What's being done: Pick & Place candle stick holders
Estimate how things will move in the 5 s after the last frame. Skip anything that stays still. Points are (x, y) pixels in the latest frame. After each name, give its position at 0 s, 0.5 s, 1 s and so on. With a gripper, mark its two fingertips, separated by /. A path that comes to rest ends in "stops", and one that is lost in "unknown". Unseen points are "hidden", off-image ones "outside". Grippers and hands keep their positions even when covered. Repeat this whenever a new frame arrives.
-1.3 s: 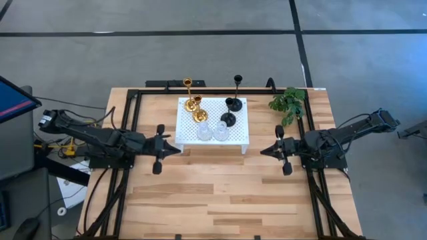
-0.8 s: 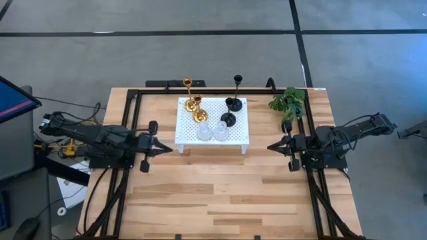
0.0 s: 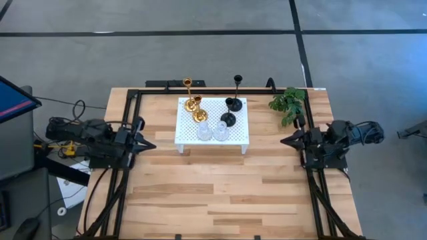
left gripper: (157, 146)/(157, 147) (154, 148)/(154, 149) (161, 157)/(161, 159) (161, 157)/(161, 159) (163, 158)/(163, 160) (166, 161)/(166, 162) stops
right gripper: (280, 141)/(280, 140) (279, 143)/(279, 142) (270, 149)/(270, 148) (271, 157)/(271, 155) stops

